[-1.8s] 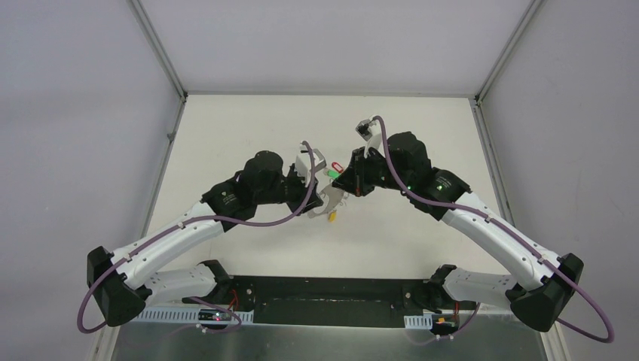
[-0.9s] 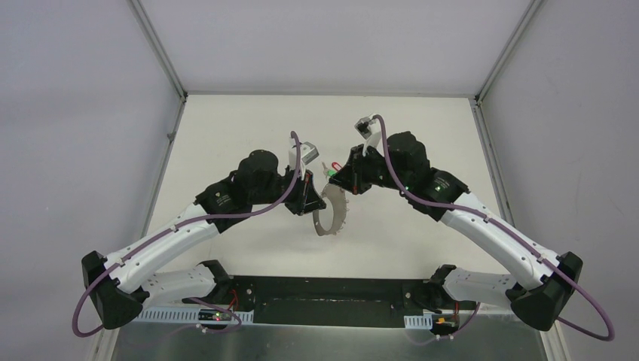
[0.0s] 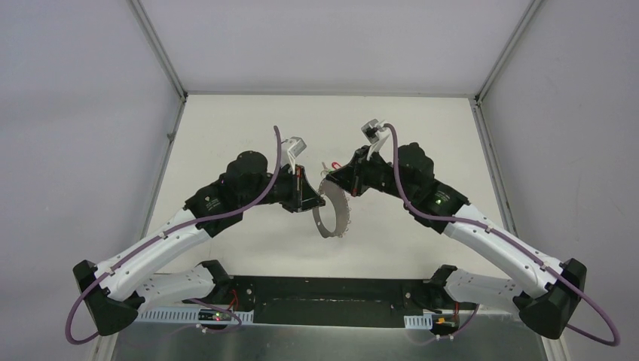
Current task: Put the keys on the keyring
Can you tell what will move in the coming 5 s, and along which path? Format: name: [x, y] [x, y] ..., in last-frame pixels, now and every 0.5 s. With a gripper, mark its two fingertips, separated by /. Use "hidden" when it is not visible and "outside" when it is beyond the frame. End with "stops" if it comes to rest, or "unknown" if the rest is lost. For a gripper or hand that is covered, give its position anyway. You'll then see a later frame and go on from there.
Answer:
robot's right gripper: [328, 175]/[328, 175] [326, 175]/[326, 175] [321, 181]/[325, 177] [323, 187]/[341, 172] [325, 169]/[346, 156] [326, 173]/[338, 169] [323, 178]/[335, 174] [322, 177]/[330, 174] [320, 176]/[327, 173] stops

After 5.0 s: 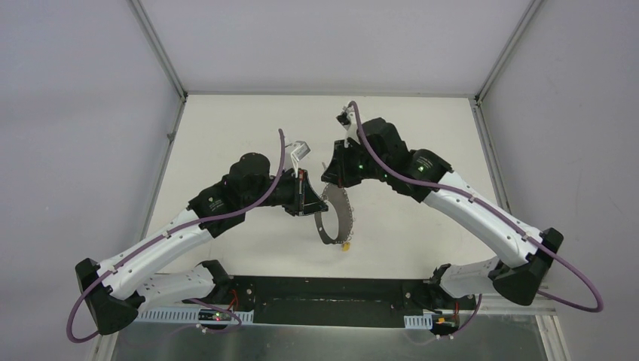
large flat metal keyring: [334, 213] [335, 207] [335, 210] [331, 208] [324, 207] [316, 209] [312, 210] [307, 214] stops
key with yellow tag: [345, 245] [350, 237] [350, 239] [346, 235] [336, 229] [325, 224] [319, 225] [312, 230] stops
robot's left gripper: [328, 204]/[328, 204] [329, 199]/[329, 199] [328, 200]/[328, 200] [328, 199]/[328, 199] [316, 202]/[316, 202] [311, 205]/[311, 206] [308, 208]/[309, 208] [305, 212]/[305, 212] stops
robot's right gripper: [324, 176]/[324, 176] [321, 169]/[321, 169] [314, 172]/[326, 168] [325, 165]/[347, 159] [334, 178]/[346, 180] [322, 187]/[328, 191] [320, 187]/[322, 188] [315, 191]/[317, 193] [316, 193]/[316, 193] [319, 189]/[319, 189] [317, 188]/[323, 191]

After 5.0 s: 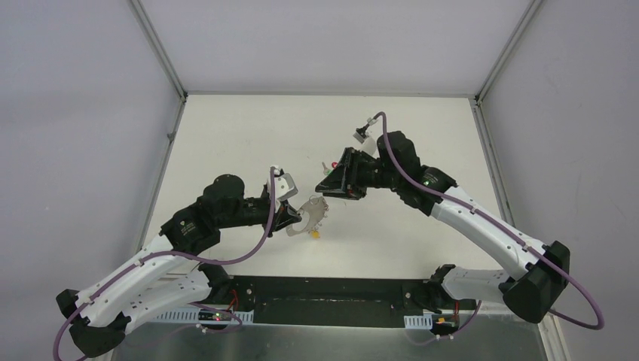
robot's left gripper: [302, 215]/[302, 215] [302, 214]/[302, 214] [302, 213]/[302, 213] [301, 212]/[301, 212] [302, 213]/[302, 213] [302, 208]/[306, 217] [301, 192]/[313, 216] [302, 171]/[316, 187] [305, 189]/[307, 198] [307, 191]/[306, 198] [315, 202]/[314, 208]
robot's right gripper: [317, 188]/[323, 192] [319, 197]/[322, 202] [313, 192]/[315, 196] [313, 195]/[313, 195] [313, 194]/[313, 194] [310, 193]/[310, 193] [311, 196]/[311, 196] [315, 203]/[315, 203] stops

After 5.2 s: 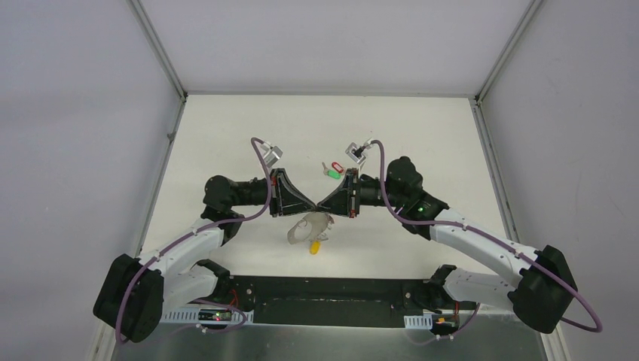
large flat metal keyring: [310, 227] [304, 228] [299, 222] [297, 215] [296, 218] [295, 221] [294, 224] [297, 223] stops
key with yellow tag: [315, 246] [311, 243] [310, 232] [306, 219] [302, 225] [299, 230] [296, 236] [300, 235] [305, 234] [307, 237] [303, 240]
robot's left gripper: [315, 206]/[315, 206] [312, 209]/[312, 209] [298, 207]/[298, 207] [294, 202]/[294, 202] [303, 193]/[303, 193] [302, 192]/[302, 192] [301, 192]/[301, 192] [300, 193]/[300, 193] [299, 193]/[299, 196] [295, 194]/[297, 204] [294, 198]/[296, 205]
robot's right gripper: [315, 207]/[315, 207] [315, 207]/[320, 197] [322, 202]/[328, 187] [322, 205]/[327, 188] [313, 218]/[314, 200] [303, 212]/[305, 202] [302, 199]/[303, 195] [300, 197]/[300, 197] stops

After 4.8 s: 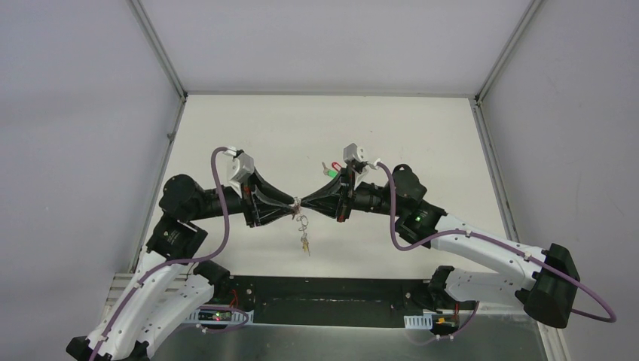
large flat metal keyring: [301, 219] [297, 222] [298, 225] [295, 223] [292, 221] [289, 219] [284, 217] [280, 220] [291, 232] [301, 247] [300, 252]
key with yellow tag: [306, 244] [299, 232] [308, 241] [304, 239] [301, 237] [296, 233] [285, 237] [274, 249] [287, 251] [302, 263] [302, 265]
robot's left gripper: [294, 197]/[296, 205] [295, 195]/[297, 204] [296, 188]/[299, 199] [300, 194]/[300, 194] [294, 190]/[294, 190] [290, 187]/[290, 187] [291, 187]/[291, 187] [291, 187]/[291, 187] [284, 182]/[292, 198] [291, 201]/[292, 219] [297, 208]/[297, 220]
robot's right gripper: [301, 201]/[301, 201] [301, 201]/[301, 201] [301, 203]/[301, 203] [301, 203]/[301, 203] [302, 207]/[306, 191] [292, 199]/[297, 187] [291, 194]/[296, 187] [293, 193]/[293, 193] [303, 207]/[303, 207] [310, 225]/[310, 225] [307, 227]/[307, 227]

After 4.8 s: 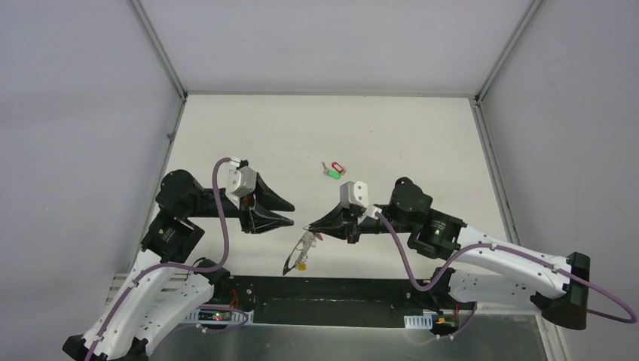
large flat metal keyring: [300, 251] [300, 252] [298, 251] [298, 248] [298, 247] [300, 240] [305, 237] [295, 241] [286, 236] [290, 236] [293, 237]
key with yellow tag: [302, 265] [302, 265] [301, 265] [303, 260] [301, 259] [298, 252] [307, 245] [296, 257] [292, 246] stops
robot's left gripper: [295, 206]/[295, 218] [302, 214]/[301, 224] [305, 217]/[304, 224] [305, 220]/[305, 220] [305, 220]/[305, 220] [304, 215]/[304, 215] [302, 215]/[302, 215] [292, 220]/[292, 220] [283, 222]/[283, 222] [286, 212]/[286, 212] [285, 215]/[285, 215]
robot's right gripper: [308, 227]/[308, 227] [306, 227]/[306, 227] [305, 227]/[305, 227] [304, 225]/[304, 225] [303, 224]/[303, 224] [301, 229]/[309, 198] [318, 176]/[338, 164] [328, 182]/[353, 180] [342, 190]/[369, 188] [333, 179]/[354, 178] [332, 171]/[340, 171]

